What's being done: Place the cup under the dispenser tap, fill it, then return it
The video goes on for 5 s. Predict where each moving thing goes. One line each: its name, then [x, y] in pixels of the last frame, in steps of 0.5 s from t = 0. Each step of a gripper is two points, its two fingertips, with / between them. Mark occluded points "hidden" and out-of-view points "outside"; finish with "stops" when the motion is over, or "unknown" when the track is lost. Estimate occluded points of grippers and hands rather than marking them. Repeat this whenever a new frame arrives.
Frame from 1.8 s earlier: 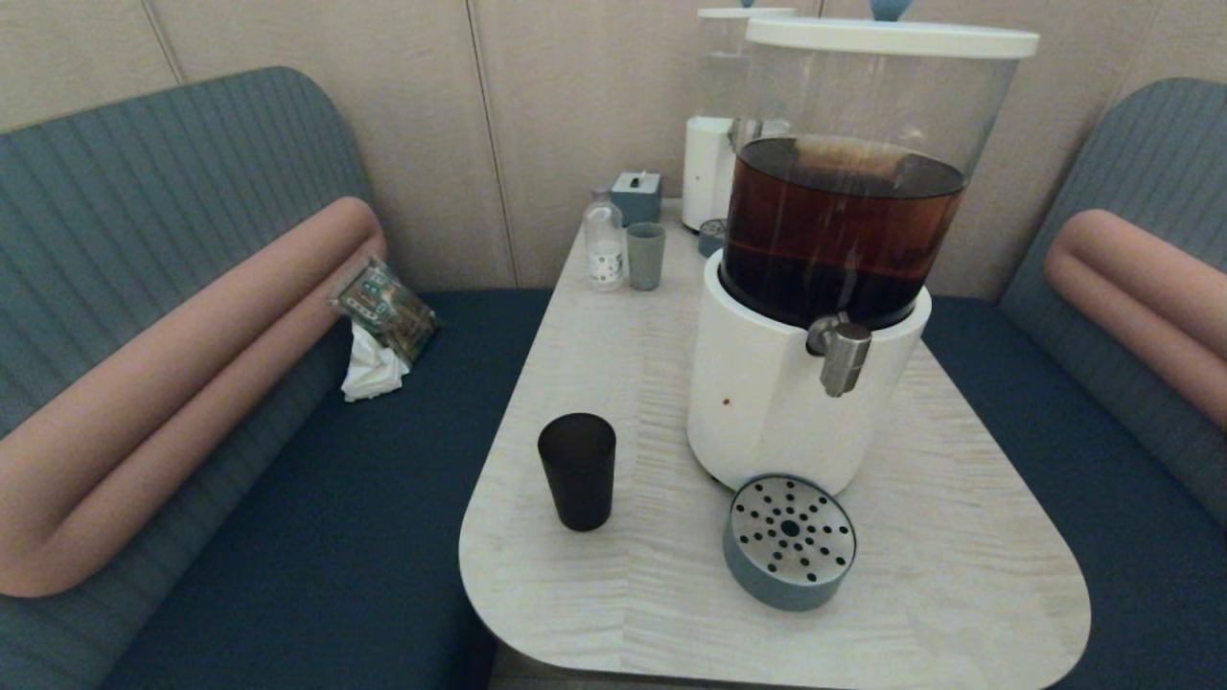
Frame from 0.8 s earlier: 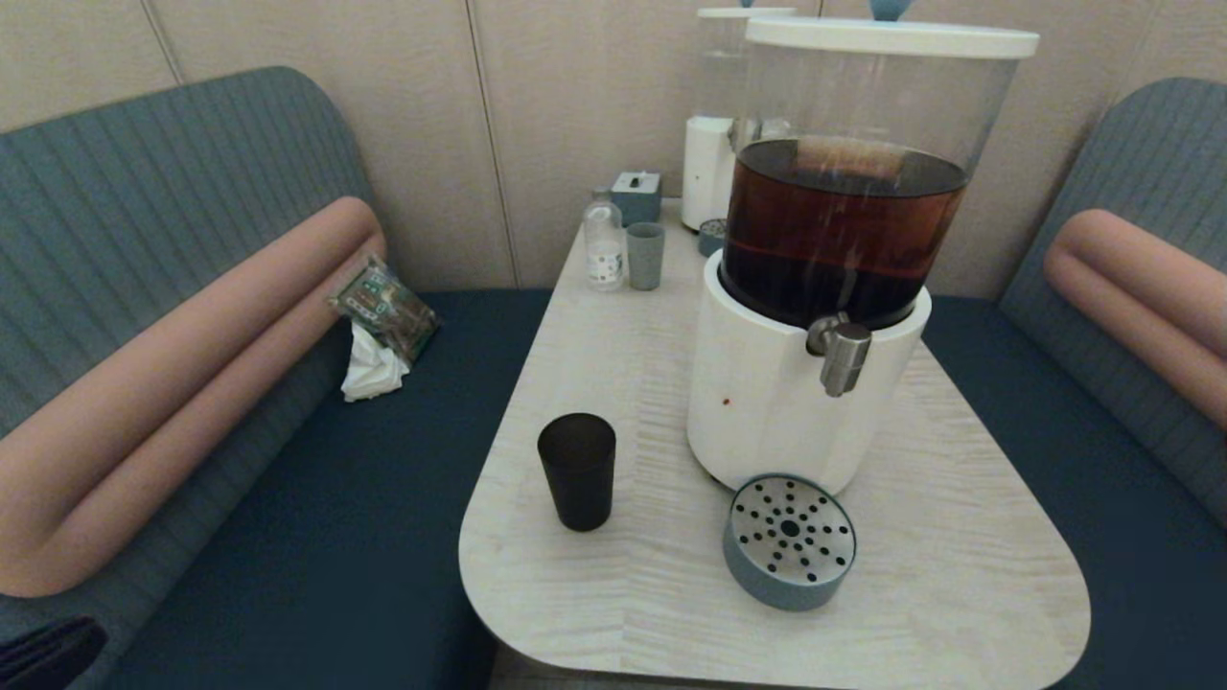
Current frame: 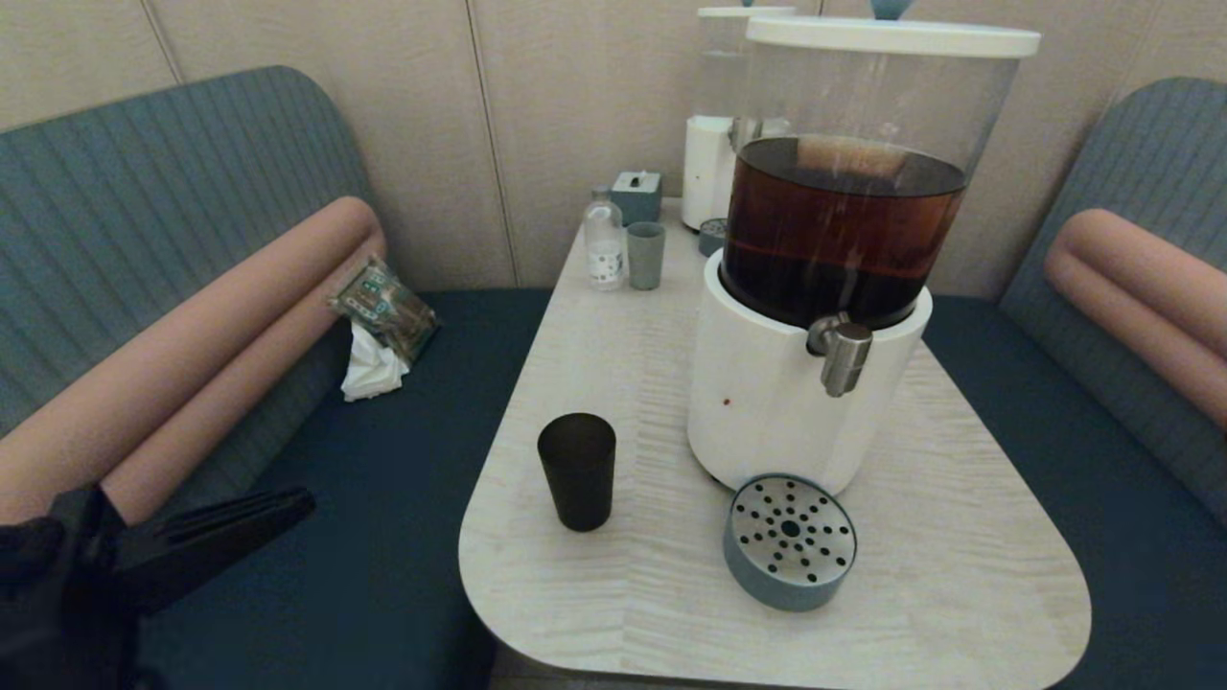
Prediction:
left gripper: [307, 491]/[314, 502] [336, 446]/[343, 455] [351, 459]/[359, 466] [361, 468]/[370, 481] [372, 465]/[390, 494] [394, 464]/[429, 512] [413, 464]/[450, 514] [440, 461]/[476, 512] [482, 454]/[513, 509] [520, 447]/[547, 505] [542, 441]/[568, 499]

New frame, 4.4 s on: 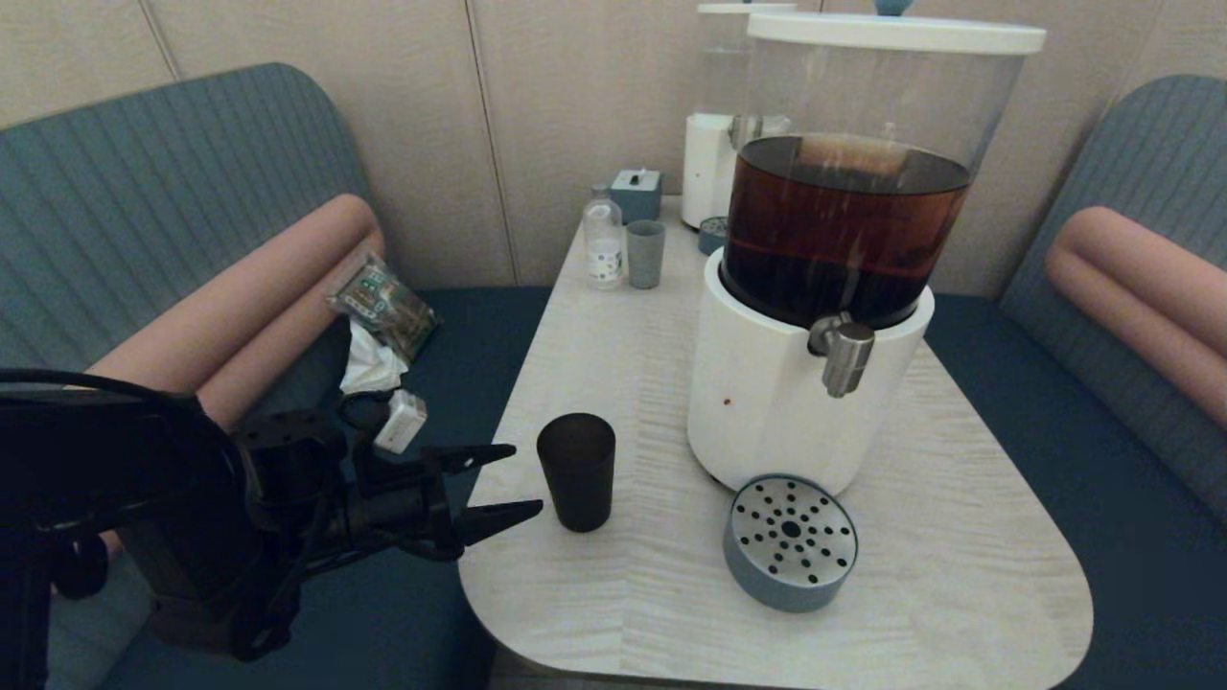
black cup: [577, 471] [580, 468] [584, 465] [586, 461] [583, 452] [581, 450] [576, 450] [539, 417] [583, 421] [648, 434] [713, 447]
left gripper: [516, 448]/[543, 506] [538, 442]/[563, 500] [560, 435]/[584, 494] [581, 429]/[604, 488] [577, 422]/[601, 481] [577, 425]/[598, 478] [580, 433]/[594, 468] [546, 399]/[562, 439] [590, 403]/[609, 448] [653, 415]/[674, 466] [717, 427]/[740, 485]

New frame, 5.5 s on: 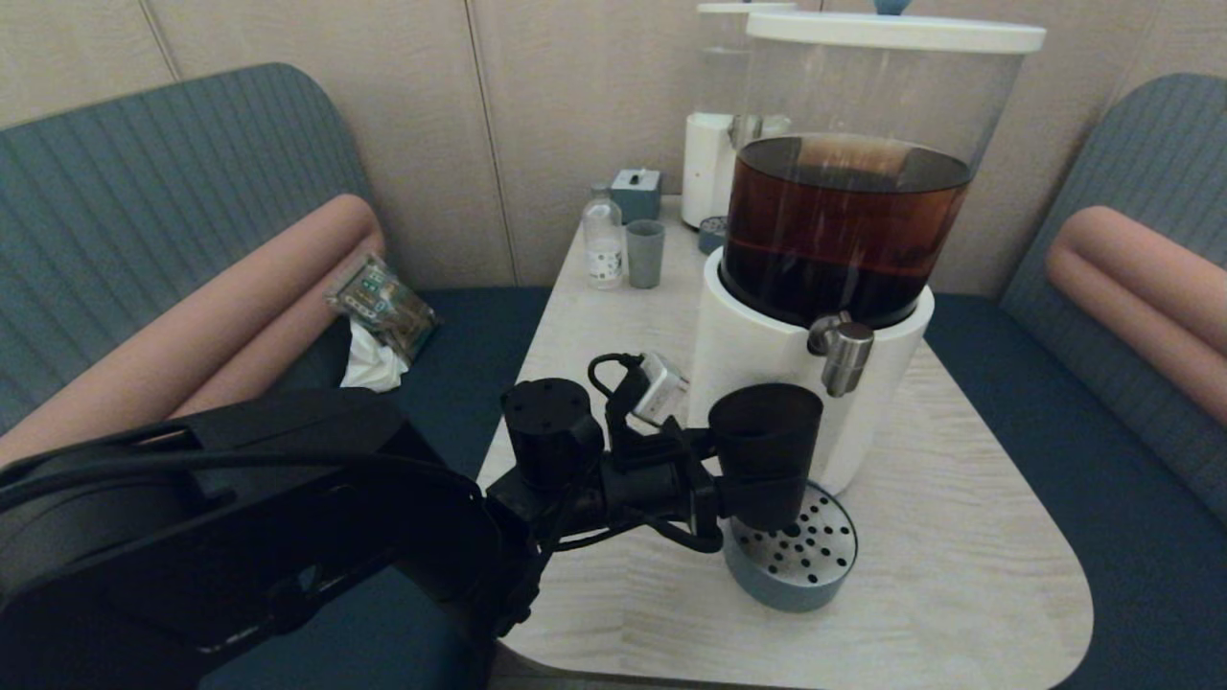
black cup: [765, 456] [794, 479] [799, 484] [802, 483] [803, 482] stops
left gripper: [771, 435]/[794, 491] [790, 460]/[817, 519] [794, 461]/[822, 524] [799, 461]/[827, 522] [801, 461]/[828, 519] [800, 455]/[826, 512] [797, 451]/[829, 514] [792, 445]/[836, 519] [768, 453]/[826, 531] [744, 459]/[807, 540] [685, 438]/[750, 508]

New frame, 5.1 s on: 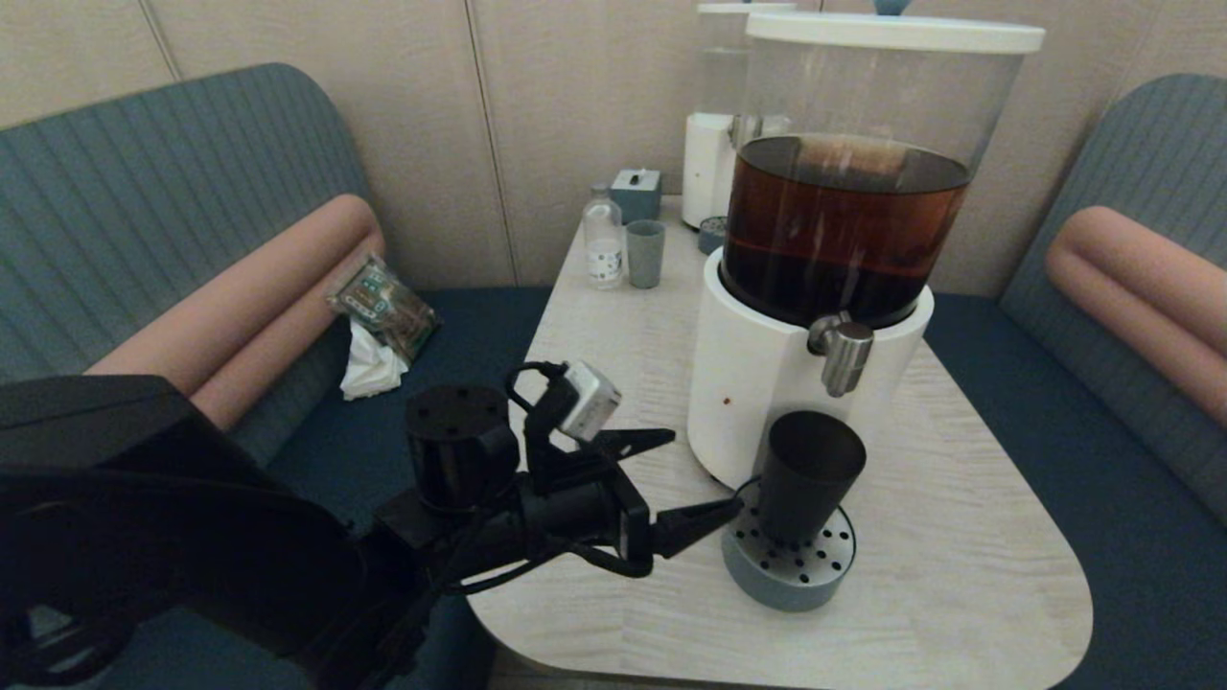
left gripper: [677, 435]/[742, 504] [466, 329]/[546, 363] [267, 285]/[354, 301] [187, 284]/[239, 296] [100, 288]/[119, 299] outside outside outside outside outside outside

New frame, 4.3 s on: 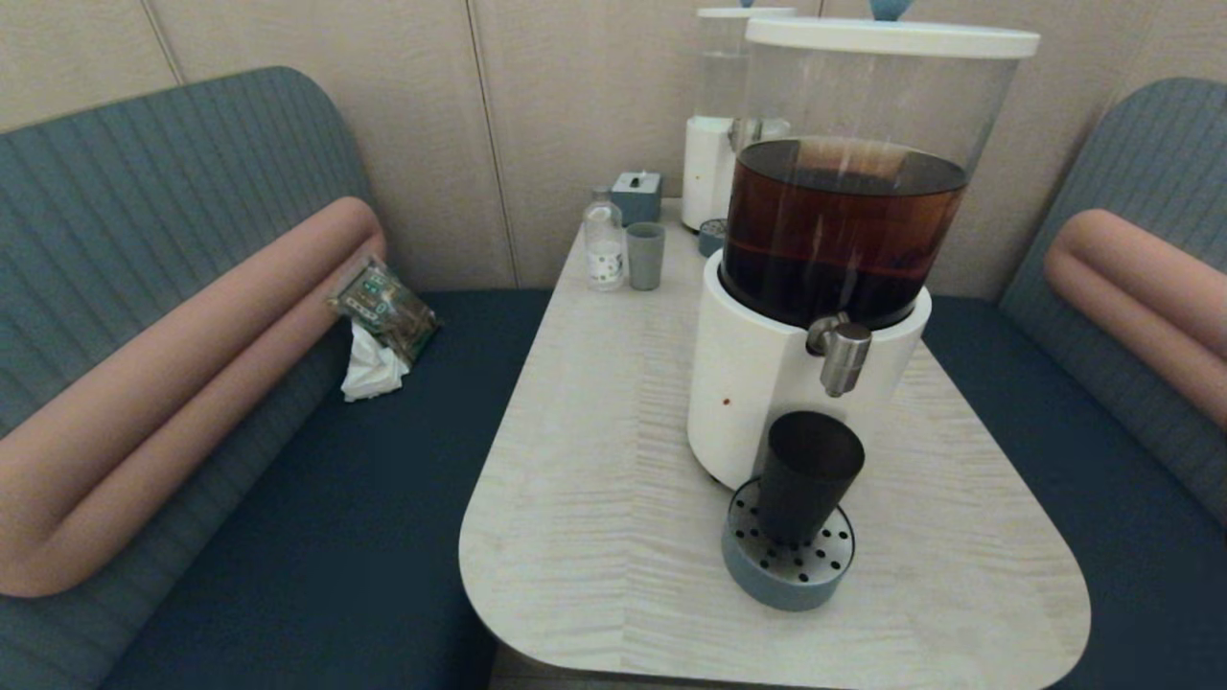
right gripper: outside outside outside outside outside outside [1196, 262]/[1198, 252] [1081, 285]/[1083, 277] [966, 309]/[968, 301] [936, 312]/[938, 304] [905, 316]/[907, 308]

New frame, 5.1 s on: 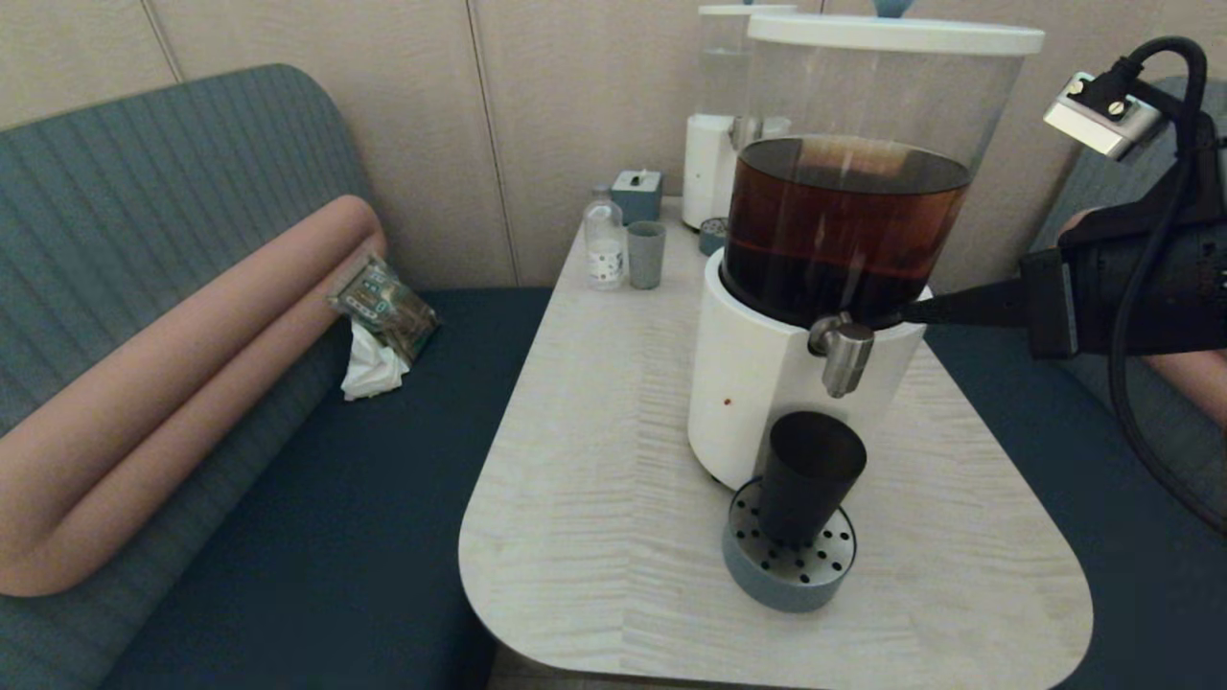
right gripper: [901, 316]/[903, 309] [875, 317]/[877, 310] [854, 317]/[856, 310] [842, 315]/[844, 307] [830, 313]/[831, 305] [819, 309]/[821, 301] [808, 304]/[810, 296] [802, 303]/[804, 295] [794, 306]/[796, 298] [801, 296]/[803, 288] [820, 287]/[822, 279]

